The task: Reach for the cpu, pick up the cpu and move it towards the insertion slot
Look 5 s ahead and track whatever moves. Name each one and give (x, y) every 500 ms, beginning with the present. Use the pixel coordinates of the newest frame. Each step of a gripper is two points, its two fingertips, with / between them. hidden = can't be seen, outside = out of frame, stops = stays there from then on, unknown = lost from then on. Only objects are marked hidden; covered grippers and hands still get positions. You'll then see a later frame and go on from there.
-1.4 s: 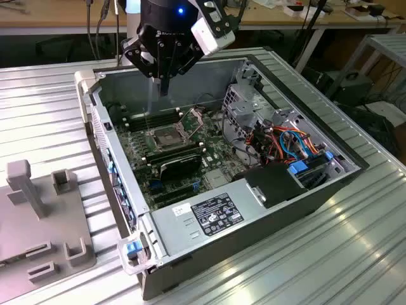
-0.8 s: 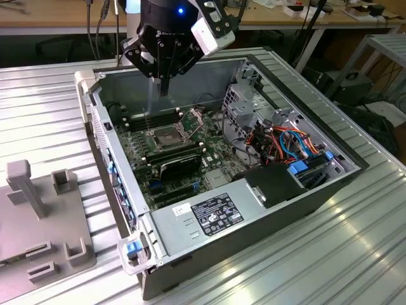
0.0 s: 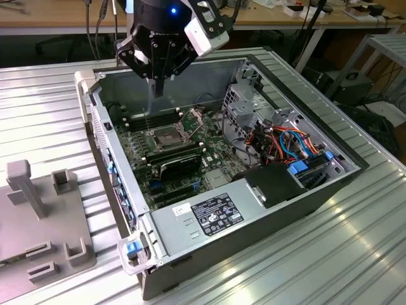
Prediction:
gripper: (159, 98)/(158, 98) (155, 99)/(155, 99) (153, 99)/(153, 99) (150, 100)/(149, 100) (147, 101)/(147, 101) (144, 101)/(144, 101) (141, 102)/(141, 102) (137, 103)/(137, 103) (129, 104)/(129, 104) (126, 105)/(125, 105) (122, 106)/(121, 106)

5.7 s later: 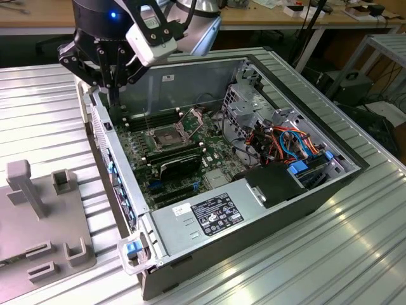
gripper: (116, 107)/(115, 107) (112, 108)/(111, 108) (108, 109)/(108, 109) (104, 110)/(103, 110) (97, 111)/(97, 111) (93, 112)/(92, 112) (89, 112)/(89, 112) (85, 113)/(85, 113) (78, 115)/(78, 115) (73, 116)/(73, 116) (69, 116)/(68, 117)

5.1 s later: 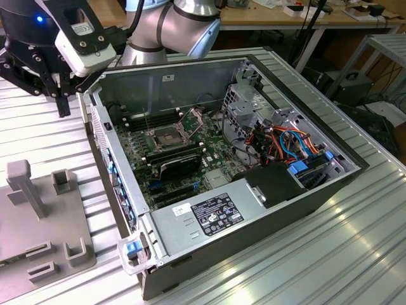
gripper: (68, 117)/(68, 117) (64, 118)/(63, 118) (60, 118)/(59, 118) (56, 119)/(55, 119) (52, 120)/(51, 120) (48, 121)/(47, 121) (44, 122)/(43, 122) (36, 123)/(36, 123) (32, 124)/(32, 124) (28, 125)/(27, 125) (22, 126)/(22, 126)

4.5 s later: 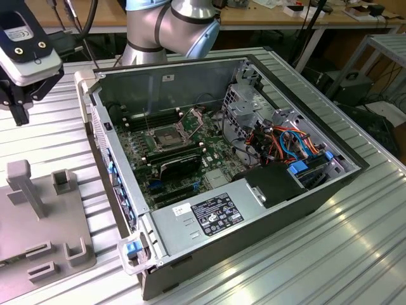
gripper: (28, 125)/(27, 125) (22, 126)/(22, 126) (18, 127)/(17, 127) (14, 128)/(13, 128) (10, 128)/(10, 129) (5, 130)/(5, 130) (1, 130)/(0, 130) outside outside outside outside

